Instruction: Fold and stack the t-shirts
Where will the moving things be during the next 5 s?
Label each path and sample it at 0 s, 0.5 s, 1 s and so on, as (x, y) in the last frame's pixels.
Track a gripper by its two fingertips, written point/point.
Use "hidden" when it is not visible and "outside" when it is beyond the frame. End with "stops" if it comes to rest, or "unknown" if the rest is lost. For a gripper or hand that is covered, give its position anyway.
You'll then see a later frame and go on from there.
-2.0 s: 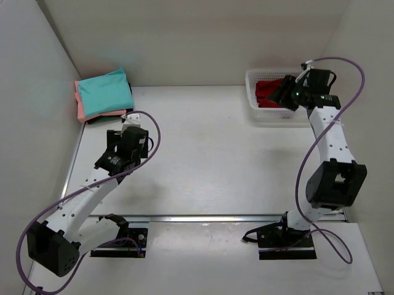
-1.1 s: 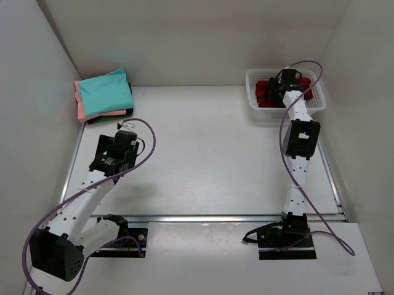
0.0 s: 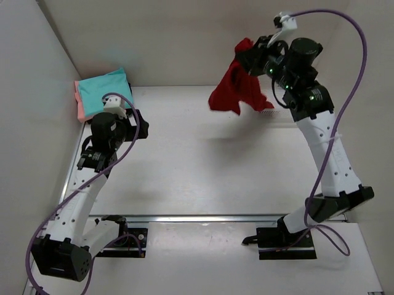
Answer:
red t-shirt: (239, 83) (219, 121) (216, 132) (217, 133) (217, 130) (215, 122) (197, 68) (175, 130) (172, 146) (171, 146) (172, 143)
robot's left gripper: (127, 124)/(146, 123) (130, 118)/(149, 115) (152, 142)/(166, 138) (169, 149)/(180, 141) (176, 134)/(176, 134) (178, 101)/(178, 101) (161, 47)/(161, 47) (137, 94)/(137, 94) (142, 137)/(142, 137) (140, 147)/(140, 147) (141, 150)/(141, 150)
robot's right gripper: (238, 54)/(239, 54) (188, 96)/(189, 95) (185, 114)/(189, 113) (217, 113)/(223, 113) (245, 116)/(257, 118) (252, 122)/(265, 125) (255, 121)/(268, 124) (247, 128)/(259, 130) (217, 121)/(229, 121) (211, 114)/(219, 114) (216, 121)/(217, 121)

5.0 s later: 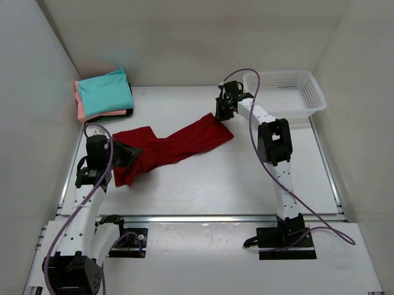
red t-shirt: (171, 146) (194, 100) (187, 118) (179, 143) (187, 144) (186, 162) (186, 162) (186, 162) (183, 148) (175, 105) (186, 126)
robot's left gripper: (141, 150)/(141, 150) (126, 101)/(126, 101) (99, 92)/(99, 92) (104, 102)/(104, 102) (102, 128)/(112, 120) (130, 162)/(143, 150) (154, 120)/(168, 111) (171, 118)/(185, 113) (185, 117)/(185, 117) (157, 64)/(157, 64) (117, 119)/(117, 119)
robot's right gripper: (216, 121)/(217, 121) (246, 77)/(247, 77) (281, 94)/(282, 94) (261, 115)/(262, 115) (260, 142)/(261, 143) (250, 167)/(251, 168) (250, 167)/(251, 167) (249, 165)/(250, 165) (250, 167)/(251, 167) (260, 136)/(260, 136) (260, 150)/(264, 152)

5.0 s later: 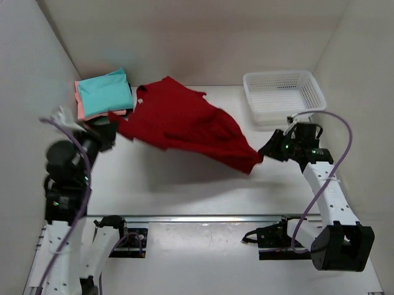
red t-shirt: (186, 124) (192, 154) (192, 155) (193, 152) (193, 128) (171, 87) (180, 147) (182, 154) (181, 139) (185, 150) (186, 160)
robot's left gripper: (117, 120)/(117, 120) (137, 178)/(137, 178) (138, 177)/(138, 177) (138, 169)/(138, 169) (118, 86)/(118, 86) (96, 72)/(96, 72) (124, 170)/(124, 170) (136, 164)/(136, 164) (126, 126)/(126, 126) (124, 159)/(124, 159) (132, 196)/(132, 196)
robot's right gripper: (260, 151)/(264, 152) (251, 182)/(258, 185) (249, 201)/(265, 207) (257, 198)/(261, 199) (252, 93)/(253, 93) (262, 87)/(263, 87) (255, 178)/(256, 179) (250, 149)/(250, 149) (250, 130)/(251, 131) (259, 166)/(260, 166) (256, 202)/(257, 203)

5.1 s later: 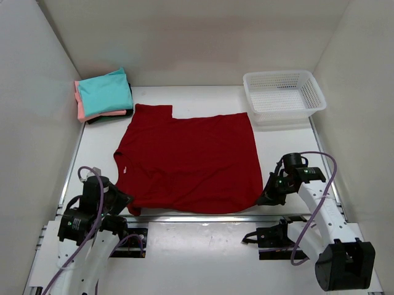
red t-shirt: (187, 162) (186, 159) (186, 156) (186, 155) (186, 154) (186, 154) (186, 154) (189, 154) (193, 156) stops
robot's left gripper: (132, 197)/(132, 197) (131, 189)/(131, 189) (129, 177)/(129, 177) (124, 160)/(124, 160) (114, 158)/(128, 148) (124, 187)/(139, 178) (130, 195)/(130, 195) (125, 188)/(125, 188) (113, 182)/(126, 177) (126, 183)/(138, 178) (129, 173)/(138, 168)
robot's right gripper: (257, 202)/(258, 203) (263, 188)/(264, 188) (260, 174)/(261, 174) (256, 170)/(257, 170) (248, 152)/(266, 163) (234, 162)/(253, 168) (232, 170)/(251, 176) (237, 172)/(256, 179) (250, 180)/(271, 184) stops

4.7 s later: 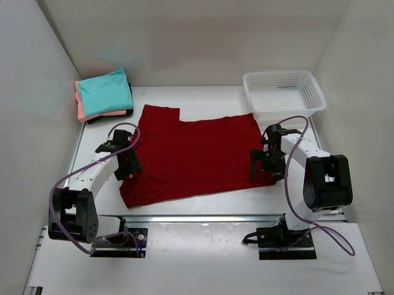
red t-shirt: (193, 156) (193, 156) (193, 156) (193, 155) (193, 153) (193, 153) (193, 153) (194, 153) (199, 157) (204, 161) (202, 164)
robot's left gripper: (126, 177)/(138, 172) (131, 170)/(139, 167) (136, 169)/(139, 168) (139, 146)/(139, 146) (139, 149)/(149, 143) (139, 182)/(150, 176) (134, 194)/(144, 189) (143, 185)/(150, 182) (131, 199)/(138, 196) (140, 174)/(145, 172) (149, 183)/(151, 182)
robot's right gripper: (251, 179)/(273, 182) (251, 178)/(272, 181) (250, 179)/(271, 182) (250, 181)/(271, 185) (250, 182)/(271, 186) (247, 173)/(267, 176) (245, 164)/(265, 166) (236, 169)/(255, 171) (242, 174)/(261, 179) (245, 180)/(266, 185) (238, 179)/(257, 184)

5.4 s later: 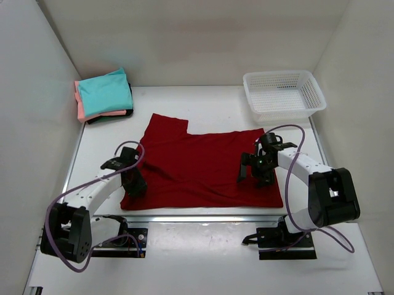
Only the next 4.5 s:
red t-shirt: (199, 167) (199, 167) (199, 167) (199, 167) (199, 167) (199, 167) (200, 169) (201, 173) (201, 180) (201, 182)
robot's left gripper: (139, 193)/(145, 190) (144, 122)/(148, 121) (143, 128)/(154, 125) (153, 127)/(153, 127) (154, 127)/(154, 127) (152, 128)/(152, 128) (149, 125)/(149, 125) (144, 136)/(144, 136) (138, 153)/(138, 153) (133, 167)/(133, 167)
robot's right gripper: (237, 181)/(257, 186) (256, 139)/(257, 139) (251, 142)/(258, 144) (258, 138)/(270, 143) (256, 129)/(268, 133) (256, 134)/(257, 134) (260, 124)/(261, 124) (270, 144)/(271, 144) (271, 160)/(272, 160) (273, 169)/(274, 170)

